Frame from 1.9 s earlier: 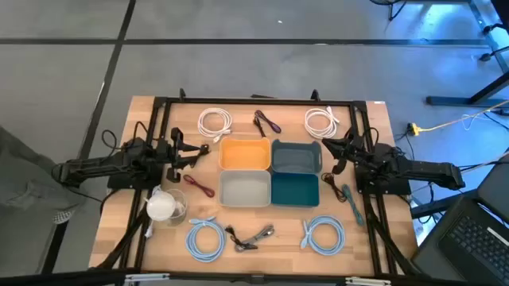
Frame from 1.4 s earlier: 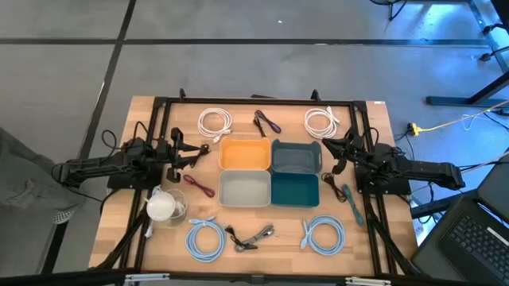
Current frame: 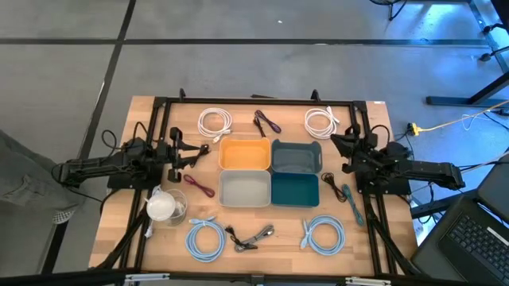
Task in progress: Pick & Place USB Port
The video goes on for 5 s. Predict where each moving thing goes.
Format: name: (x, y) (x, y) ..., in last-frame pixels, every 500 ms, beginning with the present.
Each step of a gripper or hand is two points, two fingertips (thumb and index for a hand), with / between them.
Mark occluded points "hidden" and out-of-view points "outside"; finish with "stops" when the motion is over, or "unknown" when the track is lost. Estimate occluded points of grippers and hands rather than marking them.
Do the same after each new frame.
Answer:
white coiled cable: (321, 123) (321, 123) (321, 123) (321, 123) (321, 123) (321, 123) (320, 124) (315, 127) (309, 130) (305, 150) (301, 171)
robot's left gripper: (200, 149)/(200, 157) (193, 143)/(193, 151) (184, 130)/(185, 138) (181, 119)/(184, 125) (182, 120)/(185, 127) (185, 126)/(186, 132) (185, 126)/(186, 133) (185, 126)/(187, 133) (185, 126)/(187, 133) (185, 126)/(186, 133) (189, 131)/(189, 138)
robot's right gripper: (331, 136)/(332, 134) (337, 143)/(337, 141) (319, 118)/(320, 117) (317, 122)/(319, 121) (306, 123)/(310, 119) (305, 128)/(310, 124) (307, 131)/(309, 129) (312, 122)/(312, 121) (304, 145)/(305, 144) (291, 175)/(291, 174) (292, 194)/(293, 194)

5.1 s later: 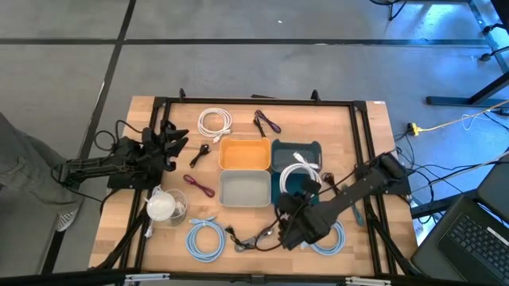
white coiled cable: (300, 176) (290, 187) (280, 198) (284, 189) (291, 198) (297, 195) stops
robot's left gripper: (189, 132)/(189, 138) (192, 138)/(191, 145) (197, 159)/(194, 166) (197, 167)/(194, 174) (197, 168)/(194, 175) (194, 163)/(191, 170) (196, 155)/(194, 162) (198, 157)/(196, 164) (202, 154)/(200, 161) (217, 149)/(217, 156) (218, 144)/(218, 151)
robot's right gripper: (290, 196)/(290, 196) (288, 233)/(288, 232) (278, 214)/(277, 213) (281, 201)/(281, 200) (290, 206)/(290, 205) (293, 203)/(294, 202) (300, 199)/(300, 197) (281, 170)/(281, 165) (281, 133)/(283, 129) (280, 125)/(282, 121) (264, 126)/(265, 123)

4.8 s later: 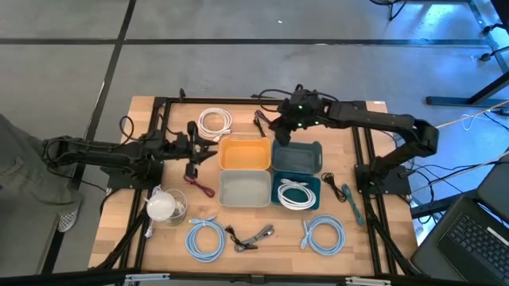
purple bundled cable: (268, 122) (268, 122) (268, 122) (268, 122) (266, 123) (265, 121) (275, 125) (293, 140) (299, 148) stops
gray-blue bin: (297, 156) (297, 156) (297, 156) (297, 156) (301, 153) (305, 150) (306, 149) (306, 150) (304, 150) stops
robot's left gripper: (219, 144)/(219, 152) (218, 145)/(218, 152) (218, 147)/(218, 154) (218, 148)/(218, 155) (218, 150)/(217, 157) (218, 150)/(217, 157) (217, 153)/(216, 160) (211, 151)/(210, 159) stops
robot's right gripper: (268, 127)/(270, 123) (269, 122)/(271, 118) (272, 124)/(274, 121) (270, 127)/(272, 124) (271, 128)/(273, 125) (267, 120)/(268, 120) (287, 129)/(287, 129) (316, 143)/(316, 142) (311, 156)/(311, 155) (305, 156)/(305, 155) (311, 149)/(311, 149)

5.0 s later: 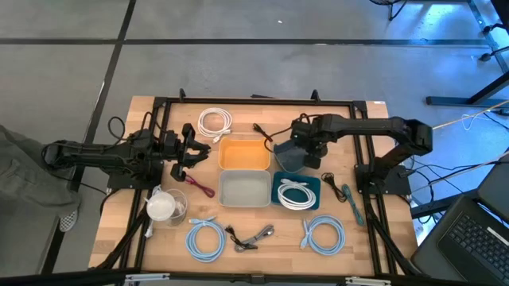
black bundled cable: (200, 155) (200, 155) (200, 155) (200, 155) (200, 155) (200, 155) (199, 157) (210, 147) (226, 138) (242, 150) (242, 155)
robot's left gripper: (211, 149)/(209, 156) (211, 149)/(209, 157) (212, 150)/(211, 157) (199, 148)/(202, 154) (191, 152)/(197, 159) (192, 154)/(198, 161) (193, 158)/(195, 160) (199, 153)/(199, 154) (227, 137)/(227, 138) (237, 152)/(237, 153) (237, 157)/(237, 159)
robot's right gripper: (311, 149)/(311, 149) (310, 156)/(311, 154) (301, 150)/(304, 142) (316, 128)/(321, 120) stops

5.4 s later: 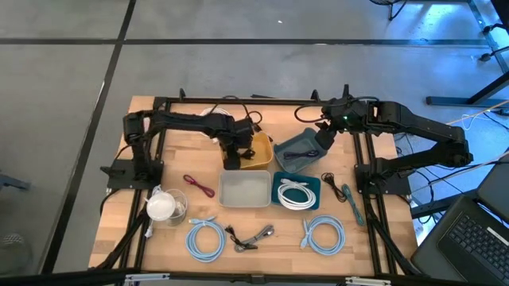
light blue coiled cable: (205, 239) (205, 239) (205, 239) (205, 239) (205, 239) (203, 240) (198, 242) (209, 235) (232, 204) (249, 179) (246, 183)
robot's left gripper: (237, 151)/(237, 159) (229, 138)/(230, 147) (207, 168)/(206, 176) (210, 206)/(207, 215) (209, 217)/(205, 226) (206, 218)/(203, 228) (202, 226)/(201, 228) (214, 216)/(213, 218) (245, 155)/(245, 158) (245, 164)/(245, 167) (241, 169)/(241, 171)
robot's right gripper: (316, 124)/(321, 117) (316, 132)/(321, 125) (314, 148)/(318, 139) (313, 142)/(318, 134) stops

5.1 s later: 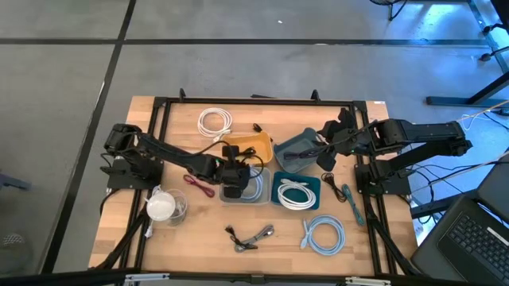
human hand: outside outside outside (212, 282)/(208, 275) (228, 274)/(218, 270) (242, 268)/(226, 266) (240, 270)/(226, 266) (243, 271)/(227, 267) (249, 268)/(231, 266) stops
robot's left gripper: (242, 170)/(242, 172) (248, 164)/(247, 177) (247, 133)/(248, 144) (244, 106)/(245, 115) (255, 116)/(252, 124) (258, 125)/(254, 132) (257, 125)/(257, 125) (258, 126)/(258, 126) (263, 122)/(259, 127) (263, 122)/(260, 127) (260, 116)/(260, 116)
robot's right gripper: (313, 142)/(317, 133) (313, 142)/(317, 133) (313, 142)/(317, 133) (314, 136)/(319, 127) (315, 126)/(322, 118) stops

